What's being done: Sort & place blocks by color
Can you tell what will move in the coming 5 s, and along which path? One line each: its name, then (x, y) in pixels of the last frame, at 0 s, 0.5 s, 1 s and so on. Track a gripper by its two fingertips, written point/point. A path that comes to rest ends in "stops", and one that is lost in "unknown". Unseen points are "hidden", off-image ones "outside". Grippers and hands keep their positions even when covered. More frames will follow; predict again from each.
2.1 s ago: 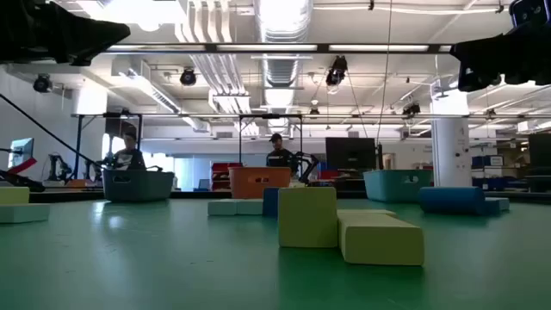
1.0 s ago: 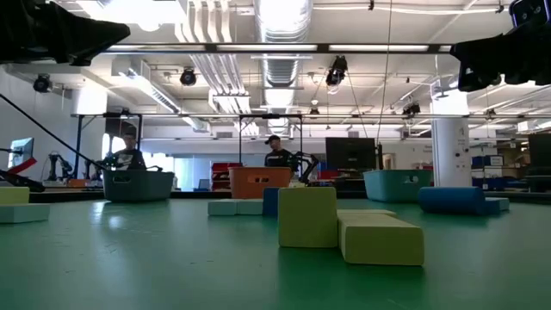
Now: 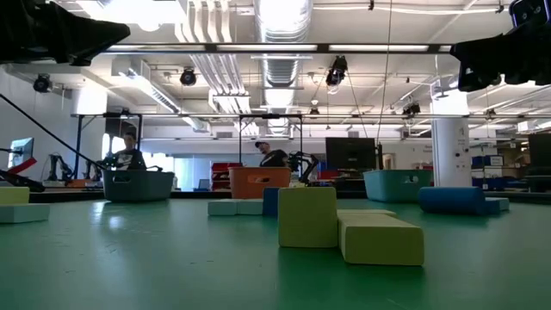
robot's left gripper: (128, 36)/(126, 35) (128, 36)/(126, 35) (128, 35)/(126, 34) (128, 35)/(126, 34) (125, 25)/(123, 24) outside outside outside outside stops
robot's right gripper: (455, 65)/(455, 65) (430, 66)/(430, 66) (433, 71)/(433, 71) (429, 49)/(429, 49) (429, 49)/(429, 49) (430, 45)/(430, 45) (416, 20)/(416, 20) (377, 19)/(377, 19) (386, 90)/(386, 90) (432, 131)/(432, 131) (451, 161)/(459, 160)

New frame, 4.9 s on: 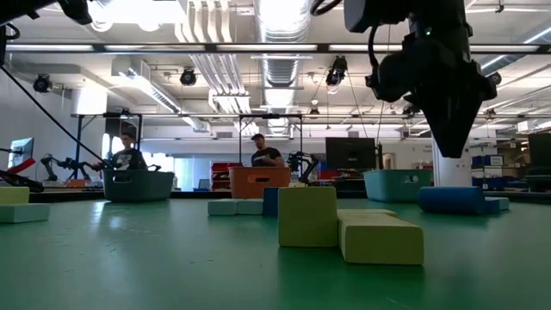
dark blue cylinder block: (451, 200) (451, 200) (419, 182) (387, 164) (353, 151) (314, 155) (275, 159) hidden hidden hidden hidden
robot's left gripper: outside outside outside outside outside outside outside outside outside outside (195, 18)/(198, 14)
robot's right gripper: (451, 155)/(456, 155) (449, 189)/(461, 184) (428, 206)/(438, 202) (421, 201)/(428, 200) (319, 138)/(327, 139) (262, 118)/(270, 120) (254, 150)/(262, 151) (254, 148)/(266, 151) (281, 112)/(290, 114) (329, 87)/(332, 92) (346, 86)/(348, 89)

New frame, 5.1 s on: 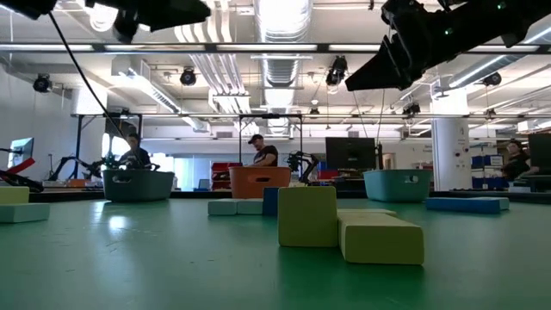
light blue flat block: (224, 208) (224, 208) (227, 207) (225, 206) (214, 206) (202, 205) (198, 205) (198, 205) (199, 203) (194, 182) (160, 140)
light blue flat block: (250, 207) (250, 207) (258, 207) (262, 207) (258, 206) (255, 206) stops
robot's left gripper: (205, 15)/(208, 11) (231, 80)/(234, 76) (236, 185)/(241, 182) (247, 201)/(247, 201) (214, 193)/(214, 193) (206, 179)/(214, 174) (198, 184)/(210, 185) (194, 193)/(208, 194) (194, 207)/(204, 210) (197, 177)/(204, 176) (155, 137)/(164, 138)
robot's right gripper: (347, 83)/(348, 86) (359, 62)/(359, 63) (381, 57)/(381, 58) (384, 62)/(383, 62) (384, 63)/(383, 63) (384, 63)/(383, 63) (383, 67)/(382, 68) stops

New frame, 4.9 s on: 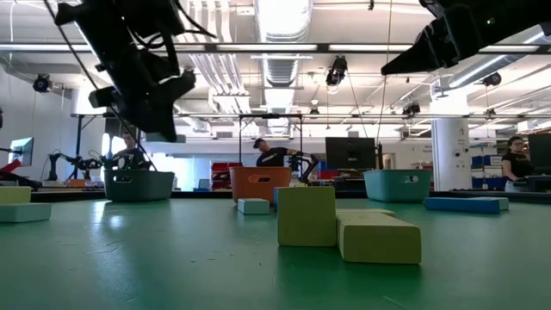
light blue flat block: (165, 137) (139, 154) hidden hidden hidden hidden hidden hidden hidden hidden hidden
robot's left gripper: (162, 138)/(171, 138) (134, 148)/(142, 150) (125, 160)/(138, 165) (145, 150)/(157, 150) (201, 84)/(208, 77) (221, 65)/(227, 57) (222, 61)/(228, 52) (224, 52)/(230, 43) (224, 54)/(230, 45) (223, 58)/(229, 50) (223, 59)/(229, 50)
robot's right gripper: (383, 70)/(383, 70) (383, 70)/(383, 70) (383, 70)/(383, 70) (383, 70)/(383, 70) (388, 76)/(388, 77) (404, 101)/(404, 102) (472, 149)/(473, 150) (418, 134)/(425, 143) (384, 130)/(398, 139) (431, 140)/(438, 141) (377, 125)/(368, 133)

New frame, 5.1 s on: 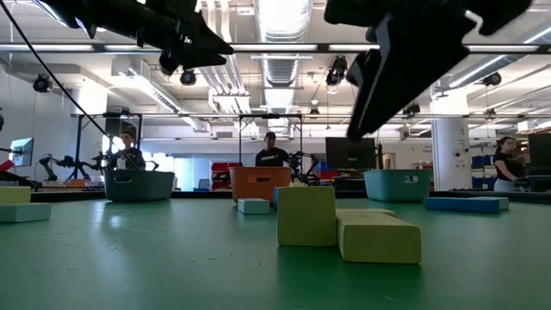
yellow-green flat block: (365, 218) (358, 216) (349, 215) (346, 214) (346, 214) (343, 213) (336, 213) (332, 213) (329, 213) (325, 206) (327, 108)
robot's right gripper: (364, 131)/(352, 139) (354, 193)/(353, 193) (350, 207)/(349, 207) (341, 155)/(341, 155) (351, 150)/(346, 154) (356, 203)/(350, 195) (350, 205)/(346, 198) (334, 194)/(333, 191) (331, 212)/(330, 209) (325, 201)/(323, 198) (337, 109)/(339, 107)

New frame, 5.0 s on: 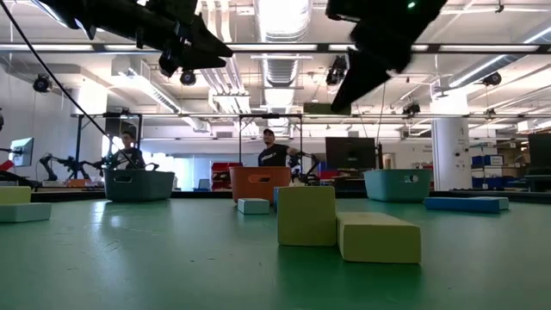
dark blue block: (289, 201) (289, 201) (289, 201) (289, 201) (289, 201) (289, 201) (289, 201) (289, 201) (290, 187) (293, 155) (296, 122)
yellow-green flat block: (327, 108) (385, 153) hidden hidden hidden hidden hidden hidden hidden hidden hidden
robot's left gripper: (223, 61)/(229, 53) (223, 61)/(229, 53) (223, 61)/(229, 53) (225, 64)/(231, 56) (235, 71)/(240, 61) (243, 75)/(245, 63) (238, 41)/(240, 31) (231, 42)/(234, 33) (230, 39)/(233, 30) (230, 38)/(233, 29) (228, 31)/(231, 23)
robot's right gripper: (337, 109)/(339, 107) (386, 152)/(396, 151) (388, 160)/(404, 158) (372, 127)/(385, 128) (374, 106)/(381, 109) (349, 123)/(361, 129) (302, 143)/(319, 152) (287, 168)/(307, 170) (287, 200)/(308, 198) (300, 185)/(309, 183) (330, 118)/(329, 118)

